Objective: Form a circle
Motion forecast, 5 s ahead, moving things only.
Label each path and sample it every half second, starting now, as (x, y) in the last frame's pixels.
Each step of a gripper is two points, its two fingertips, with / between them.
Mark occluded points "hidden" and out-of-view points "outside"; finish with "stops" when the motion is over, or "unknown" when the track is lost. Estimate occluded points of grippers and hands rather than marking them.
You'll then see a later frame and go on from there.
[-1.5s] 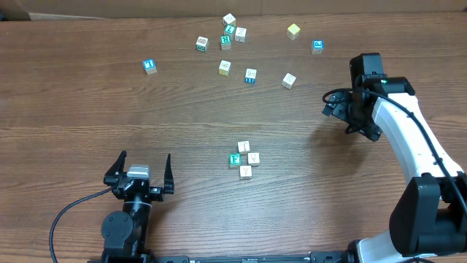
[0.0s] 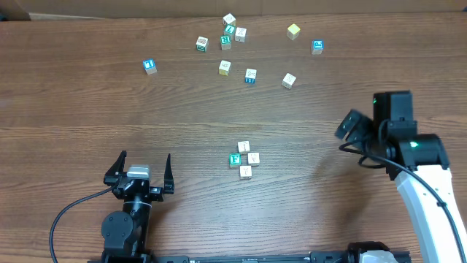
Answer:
robot's right gripper: (346, 122)/(380, 143) (343, 135)/(376, 155) (340, 108)/(373, 125) (320, 133)/(350, 143) (316, 135)/(347, 141) (303, 140)/(333, 136) (303, 147)/(333, 143) (303, 157)/(332, 152) (304, 161)/(335, 155) (306, 163)/(336, 156) (308, 165)/(340, 157)

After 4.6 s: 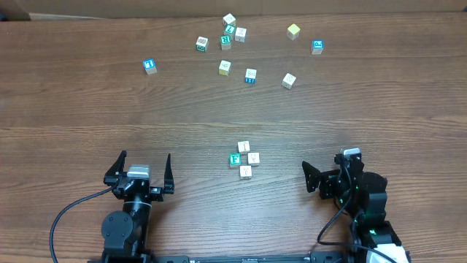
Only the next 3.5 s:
robot's right gripper: (306, 164)/(337, 157) (309, 165)/(340, 158) (310, 159)/(344, 149) (315, 155)/(351, 143) stops

